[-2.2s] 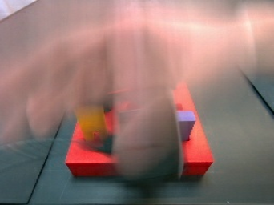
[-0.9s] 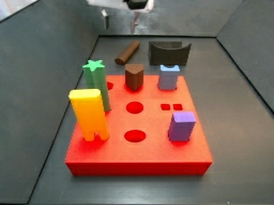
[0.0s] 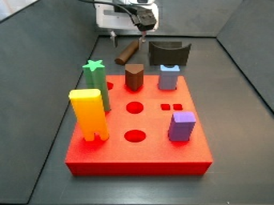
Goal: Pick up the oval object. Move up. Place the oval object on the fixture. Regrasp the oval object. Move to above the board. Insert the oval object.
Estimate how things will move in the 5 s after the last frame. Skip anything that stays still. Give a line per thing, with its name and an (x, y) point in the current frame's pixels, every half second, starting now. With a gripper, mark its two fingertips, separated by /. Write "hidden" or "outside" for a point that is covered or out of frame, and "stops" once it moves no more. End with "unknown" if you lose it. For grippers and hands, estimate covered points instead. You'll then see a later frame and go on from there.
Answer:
brown oval peg: (128, 53) (128, 53) (128, 53) (129, 53) (127, 49) (127, 38) (127, 26) (128, 11) (132, 0) (142, 0) (151, 0)
gripper: (140, 50)/(118, 48) (144, 55)/(122, 53) (137, 55)/(128, 54) (136, 55)/(126, 54) (136, 51)/(126, 50) (136, 41)/(126, 40) (137, 29)/(126, 28) (137, 14)/(125, 13) outside outside outside

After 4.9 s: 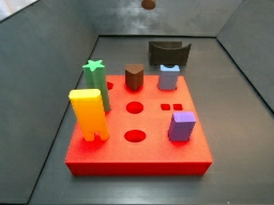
brown oval peg: (149, 0) (159, 0) (171, 0) (176, 1) (174, 10) (173, 26) (172, 39) (172, 46) stops
gripper: outside (164, 0)/(150, 1) (180, 6)/(167, 7) (182, 6)/(168, 7) (181, 10)/(168, 11) (178, 35)/(166, 35) (177, 49)/(166, 49) (184, 49)/(159, 49) (189, 30)/(162, 30) (189, 17)/(160, 16) (175, 17)/(146, 15)

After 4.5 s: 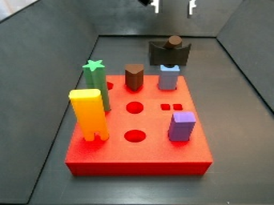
gripper: (189, 17)/(160, 16) (175, 17)/(146, 15) (157, 22)/(129, 20) (147, 46)/(121, 39) (144, 49)/(125, 37) (141, 50)/(130, 33) (139, 51)/(135, 29) (135, 51)/(136, 28) (143, 50)/(143, 27) (153, 51)/(153, 27) (162, 51)/(162, 27)

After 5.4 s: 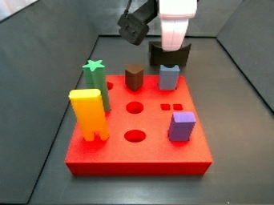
brown oval peg: (172, 46) (172, 46) (171, 36) (170, 23) (170, 10) (169, 0) hidden hidden (132, 0) (122, 0) (126, 2)
gripper: (167, 51)/(166, 27) (172, 51)/(171, 28) (174, 36)/(173, 26) (173, 22)/(172, 11) (173, 3)/outside outside outside outside outside outside outside

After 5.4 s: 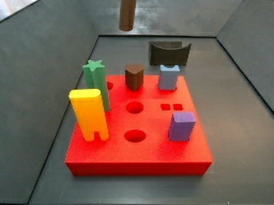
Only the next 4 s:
brown oval peg: (128, 4) (133, 8) (141, 17) (142, 35) (142, 47) (139, 66) (134, 90) (137, 96) (138, 112)
gripper: outside outside outside (160, 3)/outside (155, 29)/(141, 19) (144, 56)/(139, 42) (137, 89)/(135, 72) (140, 94)/(137, 77) (142, 104)/(141, 87)

